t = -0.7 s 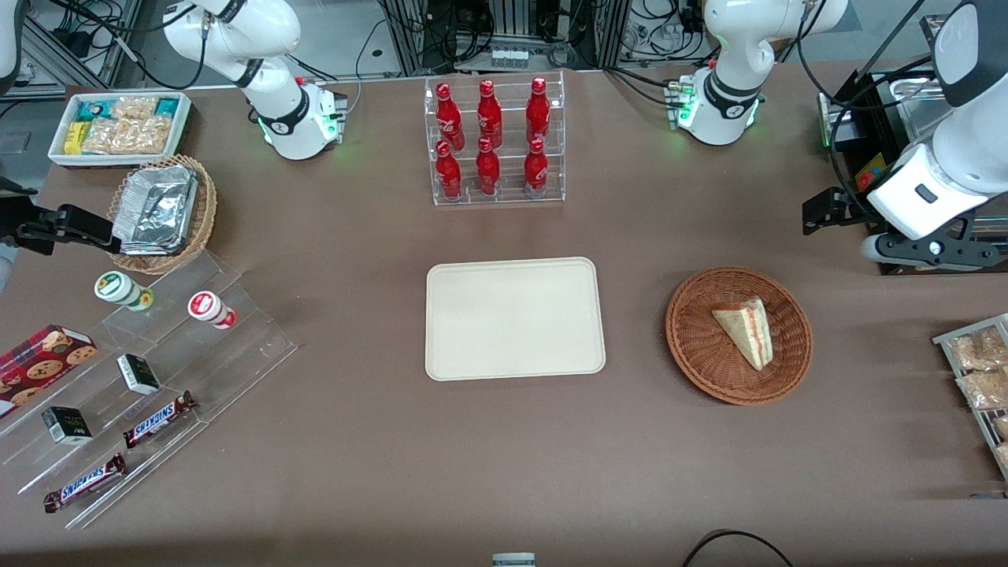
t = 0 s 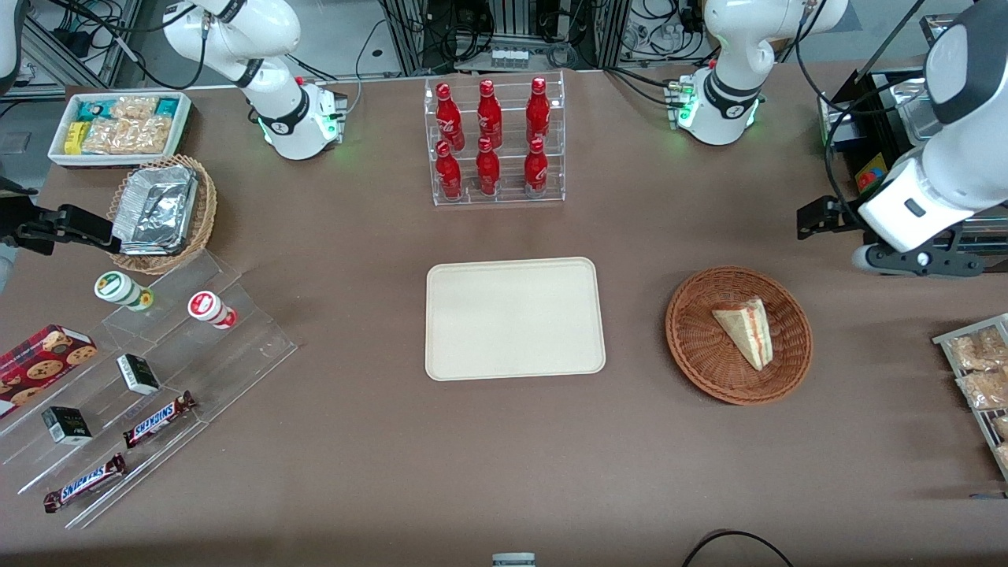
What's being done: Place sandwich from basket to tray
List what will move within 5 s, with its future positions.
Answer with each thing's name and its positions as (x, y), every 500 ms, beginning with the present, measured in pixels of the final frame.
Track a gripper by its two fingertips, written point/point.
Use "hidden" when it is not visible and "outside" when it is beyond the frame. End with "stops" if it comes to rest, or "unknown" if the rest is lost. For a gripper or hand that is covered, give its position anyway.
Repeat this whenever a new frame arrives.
triangular sandwich: (747, 331) (747, 331) (747, 331) (747, 331) (747, 331) (747, 331) (747, 331) (748, 332) (753, 327) (687, 324) (600, 320)
gripper: (801, 235)/(861, 240) (781, 259)/(836, 264) (760, 279)/(809, 283) (753, 288)/(798, 287) (755, 311)/(795, 295) (744, 329)/(774, 303) (729, 326)/(760, 302) (733, 321)/(753, 307) (749, 312)/(758, 307) (695, 303)/(703, 301) (600, 294)/(607, 294)

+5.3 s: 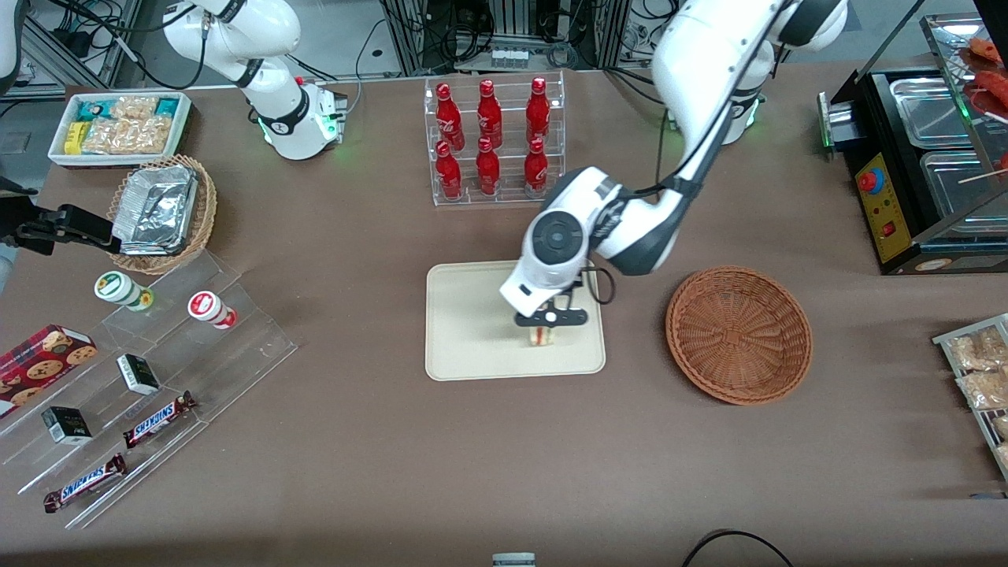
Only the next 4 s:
triangular sandwich: (540, 318) (528, 317) stops
gripper: (541, 290)/(548, 290) (518, 290)/(525, 289) (511, 291)/(517, 289) (511, 296)/(526, 292) (492, 302)/(534, 290) (530, 291)/(579, 283) (619, 308)/(671, 296) (707, 289)/(764, 286) (781, 248)/(841, 256)

